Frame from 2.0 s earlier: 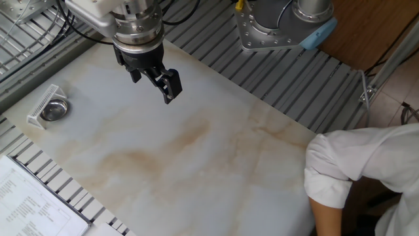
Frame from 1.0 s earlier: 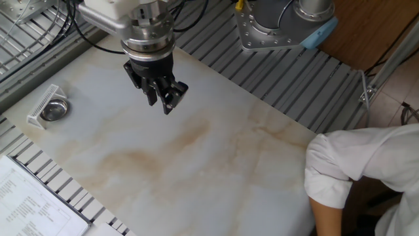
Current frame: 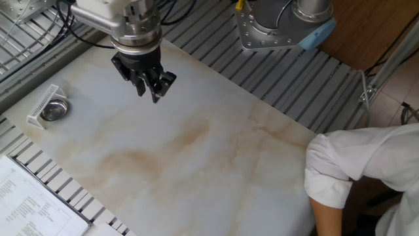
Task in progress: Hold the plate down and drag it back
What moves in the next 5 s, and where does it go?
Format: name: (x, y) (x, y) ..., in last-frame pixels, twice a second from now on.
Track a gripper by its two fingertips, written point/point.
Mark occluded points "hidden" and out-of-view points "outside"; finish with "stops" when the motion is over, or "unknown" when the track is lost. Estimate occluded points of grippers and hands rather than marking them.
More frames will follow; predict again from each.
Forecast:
gripper: (156, 98)/(143, 92) (133, 95)/(119, 89) (115, 96)/(103, 91) (93, 101)/(80, 96) (82, 104)/(69, 98) (71, 106)/(58, 100) (67, 110)/(54, 104) (66, 115)/(54, 109) (70, 114)/(60, 109) (70, 111)/(59, 106) (67, 111)/(56, 106)

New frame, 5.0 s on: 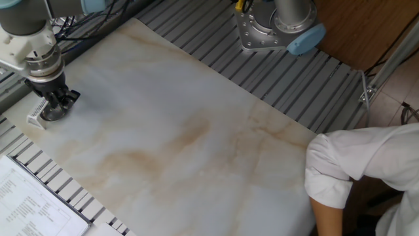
gripper: (67, 110)/(56, 106) (69, 110)/(58, 106) (71, 112)/(61, 107) (70, 116)/(61, 112) (71, 116)/(62, 112) (71, 116)/(62, 112) (70, 117)/(61, 113) (68, 117)/(59, 113) (69, 118)/(60, 114) (69, 117)/(60, 114) (64, 115)/(64, 115)

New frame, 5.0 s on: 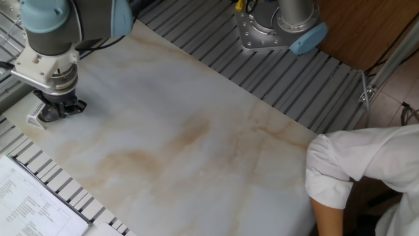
small round metal plate: (52, 111) (53, 112) (60, 116) (71, 121) (82, 125) (86, 128) (90, 130) (96, 131) (103, 132) (114, 134) (125, 138)
gripper: (64, 115)/(64, 115) (67, 117)/(66, 117) (73, 120)/(72, 120) (82, 123)/(81, 123) (94, 128)/(94, 128) (96, 130)/(96, 130) (99, 132)/(99, 131) (104, 133)/(103, 132) (113, 134)/(112, 134) (123, 136)/(123, 136) (132, 139)/(132, 138)

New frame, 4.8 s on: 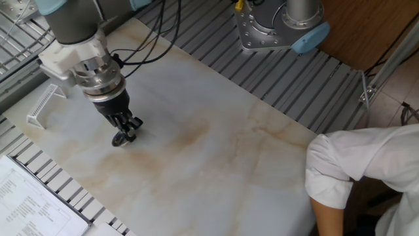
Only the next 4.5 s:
small round metal plate: (122, 137) (129, 139) (137, 142) (149, 145) (160, 147) (167, 148) (173, 149) stops
gripper: (131, 139)/(131, 139) (134, 138)/(134, 138) (149, 145)/(149, 145) (156, 145)/(156, 145) (170, 151)/(170, 151) (181, 151)/(179, 151) (188, 156)/(178, 151) (189, 158)/(176, 151) (173, 137)/(172, 136) (158, 124)/(158, 123)

